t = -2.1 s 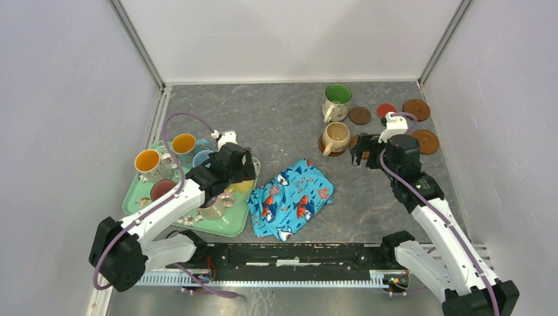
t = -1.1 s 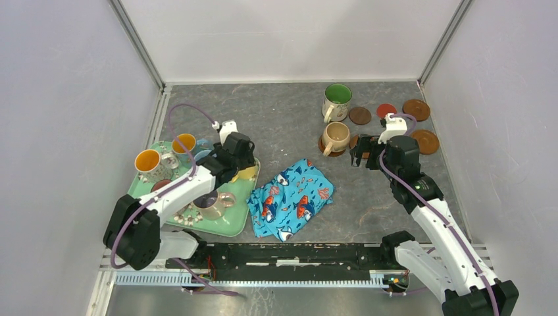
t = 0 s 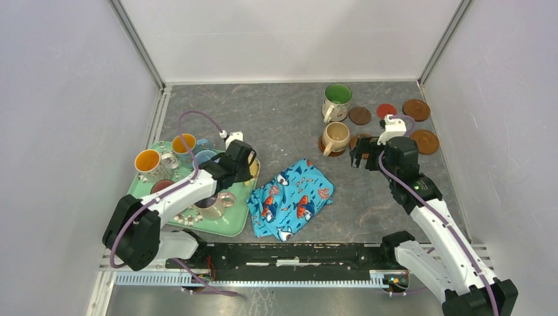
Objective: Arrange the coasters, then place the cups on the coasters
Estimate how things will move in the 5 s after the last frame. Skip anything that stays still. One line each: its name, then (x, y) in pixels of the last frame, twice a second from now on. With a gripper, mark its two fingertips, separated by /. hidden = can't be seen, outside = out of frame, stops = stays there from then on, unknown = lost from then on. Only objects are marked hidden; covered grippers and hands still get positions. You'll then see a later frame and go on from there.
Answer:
yellow mug: (247, 168) (247, 162) (262, 135) (291, 112) (309, 108) (308, 112) (304, 117) (300, 127) (296, 131) (296, 134) (295, 137)
robot's left gripper: (244, 173)/(248, 173) (244, 170)/(247, 169) (260, 143)/(263, 142) (289, 123)/(290, 123) (307, 122)/(307, 122) (313, 122)/(313, 122) (312, 124)/(312, 124) (309, 130)/(309, 130) (307, 135)/(308, 134) (307, 136)/(307, 136) (302, 140)/(303, 139)
robot's right gripper: (350, 151)/(376, 150) (343, 152)/(367, 150) (330, 149)/(348, 145) (323, 148)/(335, 138) (318, 145)/(326, 135) (312, 143)/(317, 134) (311, 141)/(317, 134) (308, 144)/(322, 136) (295, 148)/(311, 136) (299, 147)/(310, 139) (301, 147)/(302, 145)

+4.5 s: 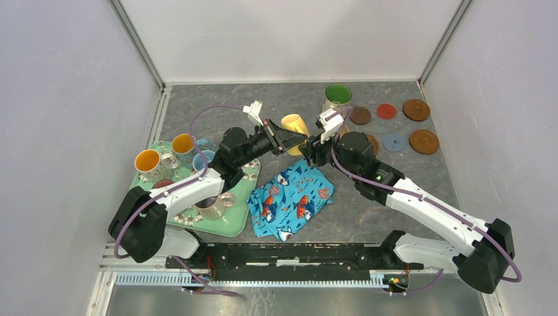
yellow mug: (296, 134) (295, 137) (295, 141) (295, 141) (278, 139) (275, 129) (278, 130) (280, 130) stops
robot's left gripper: (307, 136)/(307, 136) (302, 140)/(302, 139) (293, 151)/(298, 146) (294, 151)/(295, 150) (281, 147)/(281, 146) (280, 131)/(280, 130) (282, 125)/(282, 125) (285, 127)/(285, 127) (290, 131)/(290, 131) (291, 134)/(291, 133) (287, 136)/(288, 135)
robot's right gripper: (299, 147)/(310, 139) (301, 147)/(302, 145) (297, 154)/(298, 151) (295, 155)/(297, 152) (288, 162)/(306, 143) (296, 143)/(319, 130) (295, 140)/(308, 136) (290, 149)/(304, 144) (277, 148)/(294, 137) (281, 151)/(291, 143) (290, 146)/(290, 145)

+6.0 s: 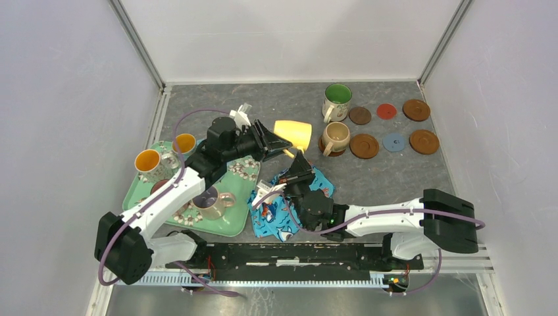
yellow mug: (293, 135) (294, 137) (282, 138) (274, 131) (273, 124) (275, 121) (279, 120) (280, 117) (289, 116) (305, 107) (339, 92)
robot's left gripper: (287, 148)/(291, 144) (292, 147)/(293, 147) (283, 151)/(283, 150) (276, 144)/(276, 143) (276, 137)/(276, 137) (279, 135)/(279, 134) (282, 136)/(282, 135) (284, 134)/(284, 134) (288, 138)/(289, 131) (279, 136)/(290, 133) (266, 130)/(285, 132)
robot's right gripper: (295, 152)/(295, 151) (296, 154)/(296, 153) (292, 161)/(302, 147) (291, 146)/(317, 130) (288, 140)/(300, 137) (281, 145)/(289, 143) (280, 143)/(285, 142) (281, 141)/(281, 141) (289, 139)/(290, 138) (305, 129)/(307, 128) (336, 112)/(339, 112)

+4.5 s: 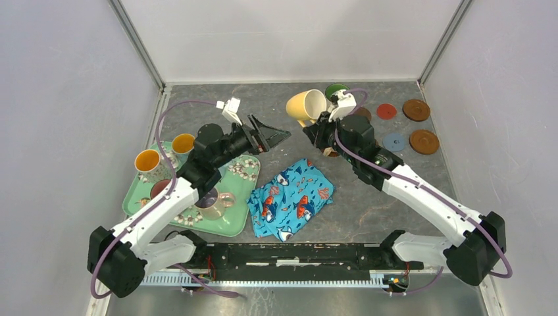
yellow mug: (306, 106) (341, 91) (379, 92) (367, 100) (366, 103) (370, 102) (369, 100) (364, 104) stops
robot's left gripper: (278, 136)/(290, 133) (265, 130)/(284, 132) (256, 133)/(277, 137) (248, 137)/(270, 142) stops
robot's right gripper: (306, 127)/(308, 127) (340, 112)/(343, 111) (375, 111)/(378, 112) (365, 120)/(368, 120) (365, 116)/(368, 116) (371, 115)/(373, 115) (366, 113)/(368, 114) stops

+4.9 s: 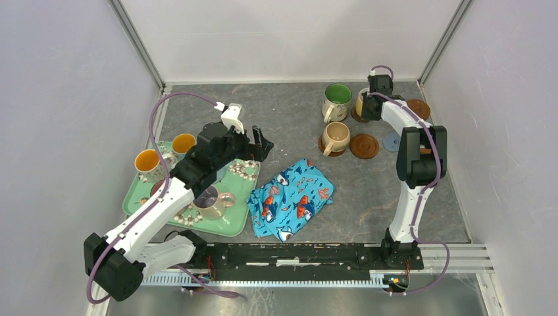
robot's left gripper: (251, 139)/(272, 144) (251, 140)/(273, 144) (251, 140)/(273, 144) (238, 147)/(261, 148) (216, 166)/(239, 157) (205, 185)/(227, 172) (195, 169)/(216, 155) (185, 151)/(206, 136) (172, 139)/(193, 125) stops
robot's right gripper: (366, 118)/(369, 118) (364, 117)/(372, 117) (361, 113)/(384, 115) (362, 122)/(387, 125) (345, 123)/(371, 121) (309, 140)/(331, 131) (258, 188)/(268, 165) (227, 215)/(227, 187) (216, 209)/(215, 189) (218, 208)/(218, 192) (221, 206)/(221, 198)

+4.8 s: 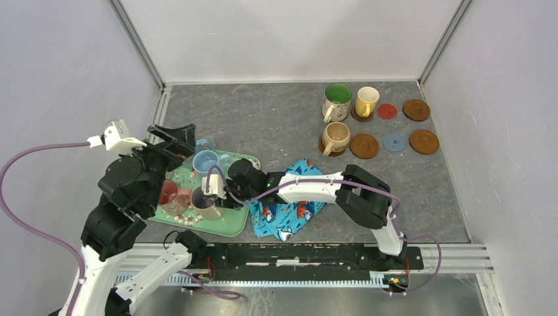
pale pink mug with purple interior: (208, 203) (208, 204) (217, 195) (232, 177) (255, 135) (304, 102) (359, 86) (387, 87) (407, 93) (416, 95) (416, 94)
robot's left gripper: (173, 138)/(193, 124) (176, 139)/(196, 124) (178, 139)/(199, 125) (182, 138)/(202, 124) (197, 135)/(218, 124) (219, 135)/(242, 130) (233, 138)/(257, 137) (234, 143)/(258, 144) stops
robot's right gripper: (221, 207)/(221, 197) (222, 204)/(221, 198) (226, 202)/(227, 196) (243, 181)/(244, 175) (267, 142)/(270, 137) (311, 111)/(316, 108) (366, 96)/(372, 94) (400, 93)/(407, 93) (415, 101)/(421, 102) (419, 94)/(424, 96) (419, 99)/(425, 101)

